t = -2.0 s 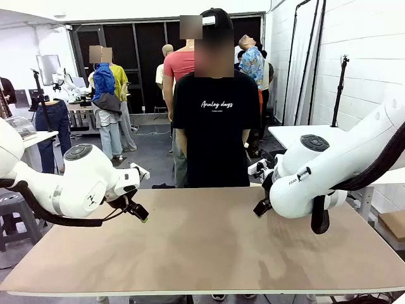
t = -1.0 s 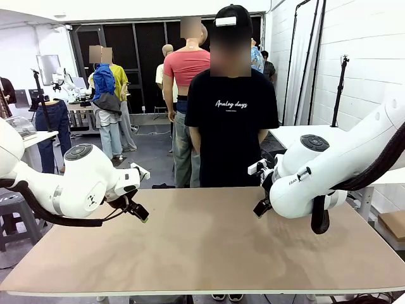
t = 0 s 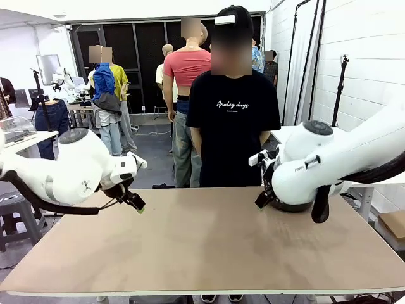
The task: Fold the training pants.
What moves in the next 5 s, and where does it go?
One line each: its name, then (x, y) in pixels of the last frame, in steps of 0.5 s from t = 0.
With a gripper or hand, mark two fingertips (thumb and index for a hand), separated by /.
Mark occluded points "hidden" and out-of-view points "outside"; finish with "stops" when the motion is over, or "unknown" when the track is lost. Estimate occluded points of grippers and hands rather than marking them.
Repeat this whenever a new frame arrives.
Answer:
gray training pants: hidden hidden (292, 182) (292, 182) (292, 182) (292, 182) (292, 182) (292, 181) (293, 178) (294, 162) (277, 100)
hand on the left: outside outside (189, 191)/(186, 197) (194, 189)/(190, 195) (217, 173)/(215, 178) (268, 156)/(271, 159) (301, 173)/(307, 176) (300, 179)/(305, 182) (304, 169)/(308, 173) (294, 135)/(297, 140) (252, 61)/(257, 64)
hand on the right: outside outside (257, 185)/(260, 191) (258, 186)/(262, 192) (264, 175)/(268, 180) (269, 151)/(274, 154) (271, 148)/(277, 150) (271, 148)/(276, 150) (269, 149)/(275, 152) (265, 166)/(269, 172) (261, 178)/(262, 185)
robot's left gripper: (141, 211)/(124, 201) (139, 189)/(120, 179) (139, 177)/(120, 167) stops
robot's right gripper: (277, 196)/(259, 208) (281, 173)/(264, 185) (285, 156)/(267, 168) stops

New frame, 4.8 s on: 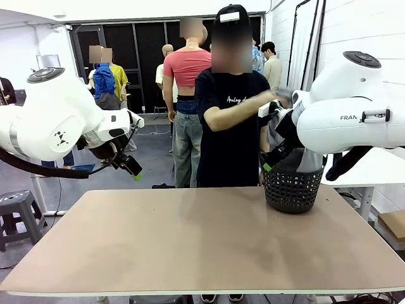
gray training pants: (294, 139) (253, 42) (206, 130) (208, 138) (209, 145) (211, 153) (215, 164) (219, 175) (217, 179) (212, 181) (210, 170)
hand on the left: (283, 97)/(287, 101) (207, 8)/(211, 9) (196, 103)/(199, 107) (198, 106)/(201, 110) (200, 108)/(203, 112) (204, 111)/(207, 115) (210, 113)/(214, 117) (216, 114)/(221, 119) (205, 119)/(208, 124) (190, 125)/(190, 131) (180, 115)/(182, 121)
hand on the right: (262, 177)/(264, 184) (259, 179)/(260, 187) (223, 104)/(220, 110) (220, 113)/(217, 118) (217, 122)/(213, 126) (214, 125)/(211, 128) (214, 119)/(209, 121) (214, 113)/(208, 114) (226, 122)/(222, 127) (241, 136)/(239, 145) (243, 122)/(239, 130)

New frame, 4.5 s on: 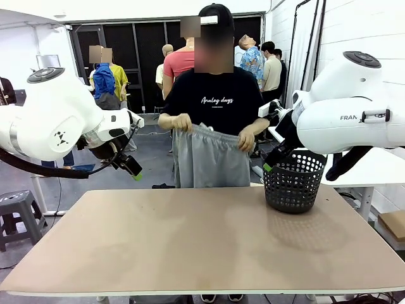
gray training pants: (212, 181) (210, 170) (208, 159) (206, 148) (206, 144) (207, 140) (210, 143) (213, 150) (214, 131) (212, 108) (213, 117)
hand on the left: (190, 125)/(190, 131) (180, 115)/(182, 121) (169, 105)/(173, 112) (159, 95)/(164, 102) (159, 81)/(164, 85) (159, 67)/(164, 67) (178, 66)/(184, 65) (202, 76)/(207, 74) (196, 57)/(202, 57) (196, 19)/(200, 26) (196, 37)/(200, 43)
hand on the right: (241, 136)/(239, 145) (243, 122)/(239, 130) (244, 108)/(240, 115) (246, 94)/(240, 100) (246, 79)/(240, 88) (246, 64)/(241, 76) (235, 65)/(230, 76) (223, 73)/(216, 82) (230, 52)/(225, 59) (236, 29)/(231, 35) (240, 45)/(233, 50)

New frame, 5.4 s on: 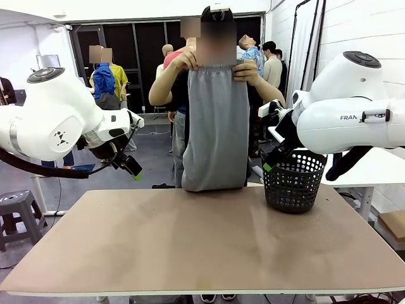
gray training pants: (216, 129) (214, 131) (212, 132) (209, 132) (201, 127) (201, 124) (200, 121) (203, 123) (208, 129) (209, 137) (208, 147)
hand on the left: (193, 64)/(197, 69) (192, 71)/(196, 75) (201, 74)/(204, 79) (209, 74)/(212, 80) (204, 65)/(208, 72) (203, 59)/(207, 67) (203, 54)/(206, 62) (203, 56)/(207, 64) (211, 65)/(216, 71) (207, 82)/(211, 88) (199, 101)/(202, 108)
hand on the right: (238, 65)/(232, 68) (234, 72)/(228, 74) (229, 79)/(223, 81) (227, 97)/(221, 102) (235, 167)/(228, 175) (233, 170)/(227, 179) (231, 174)/(226, 182) (234, 177)/(230, 185) (236, 99)/(233, 99) (224, 87)/(219, 88) (208, 96)/(202, 102)

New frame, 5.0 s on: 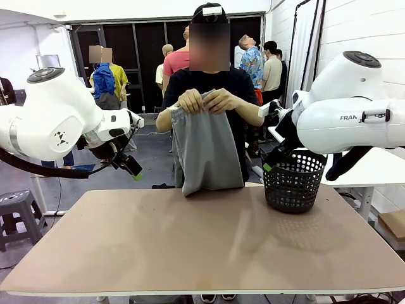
gray training pants: (208, 147) (206, 139) (204, 133) (205, 139) (209, 155) (211, 160) (210, 160) (210, 162) stops
hand on the left: (199, 101)/(202, 108) (204, 91)/(207, 100) (204, 80)/(208, 91) (206, 86)/(209, 97) (212, 108)/(215, 119) (214, 115)/(217, 127) (213, 115)/(217, 126) (213, 115)/(216, 127) (213, 116)/(216, 128) (215, 117)/(218, 129) (217, 118)/(220, 130)
hand on the right: (208, 96)/(202, 102) (235, 140)/(236, 150) (252, 168)/(255, 177) (262, 172)/(263, 181) (267, 163)/(269, 173) (268, 163)/(269, 172) (265, 165)/(267, 175) (263, 167)/(265, 176) (264, 167)/(266, 176) (266, 167)/(268, 177) (270, 168)/(272, 177)
robot's left gripper: (139, 178)/(120, 167) (139, 178)/(120, 167) (139, 178)/(120, 167) (139, 178)/(120, 167) (139, 178)/(120, 167) (139, 178)/(120, 167) (134, 185)/(120, 169) (128, 190)/(119, 171) (128, 190)/(119, 171) (128, 196)/(124, 175) (132, 201)/(131, 179)
robot's right gripper: (285, 155)/(267, 168) (285, 155)/(267, 168) (285, 155)/(267, 168) (285, 155)/(267, 168) (285, 155)/(267, 168) (285, 155)/(267, 168) (286, 158)/(272, 174) (288, 158)/(277, 176) (288, 158)/(277, 177) (288, 162)/(282, 182) (286, 165)/(284, 185)

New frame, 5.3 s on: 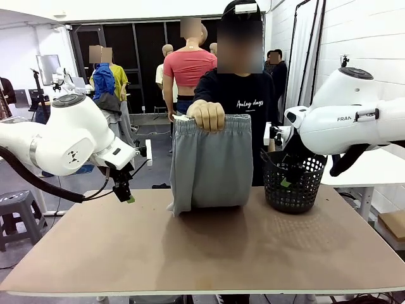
hand on the right: (271, 167)/(273, 177) (267, 165)/(269, 175) (264, 166)/(266, 175) stops
robot's left gripper: (132, 201)/(131, 180) (136, 200)/(134, 179) (148, 201)/(148, 180) (159, 195)/(159, 174) (163, 198)/(163, 178) (175, 199)/(177, 179) (182, 193)/(182, 173) (192, 190)/(191, 170) (194, 178)/(192, 159) (197, 175)/(194, 157) (197, 174)/(193, 156)
robot's right gripper: (286, 164)/(284, 184) (281, 166)/(280, 186) (270, 170)/(272, 190) (260, 166)/(262, 185) (261, 167)/(262, 186) (253, 170)/(254, 187) (250, 169)/(252, 187) (244, 168)/(247, 186) (239, 162)/(242, 181) (235, 153)/(239, 171) (235, 151)/(238, 169)

